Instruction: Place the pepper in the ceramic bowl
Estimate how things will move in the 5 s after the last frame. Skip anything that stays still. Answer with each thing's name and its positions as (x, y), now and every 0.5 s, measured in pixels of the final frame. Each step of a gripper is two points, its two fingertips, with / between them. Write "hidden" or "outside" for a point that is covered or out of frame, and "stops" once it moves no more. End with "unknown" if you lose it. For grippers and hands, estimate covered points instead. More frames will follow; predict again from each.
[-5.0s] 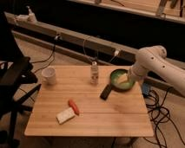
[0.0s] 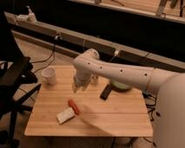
robot's right gripper: (75, 91)/(86, 88) (75, 95)/(86, 91) (74, 96)/(84, 92) (70, 96)/(86, 90) (66, 101)/(82, 94) (63, 106)/(79, 100) (65, 107)/(76, 103) (67, 107)/(74, 104) (67, 105)/(74, 102) (70, 105)/(77, 103) (69, 104)/(76, 101)

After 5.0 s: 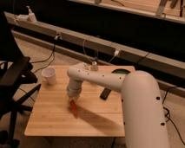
red pepper: (74, 109) (75, 106) (77, 103) (78, 100) (79, 97) (81, 94) (82, 91) (83, 88) (84, 86) (86, 83) (87, 80)
robot's right gripper: (69, 104)/(76, 101) (72, 105)/(79, 102) (76, 104)/(77, 103) (76, 104)/(76, 103) (75, 104)/(78, 103) (73, 105)/(81, 102) (76, 99)/(78, 99) (77, 87)/(78, 87) (78, 81)/(84, 80) (81, 80)/(88, 78) (84, 75)/(91, 74)

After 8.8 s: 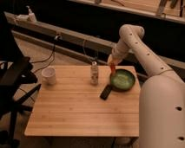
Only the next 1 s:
red pepper: (113, 69) (115, 69) (121, 70)
robot's right gripper: (112, 66)/(118, 66) (116, 65)/(117, 65) (121, 66)/(123, 66)

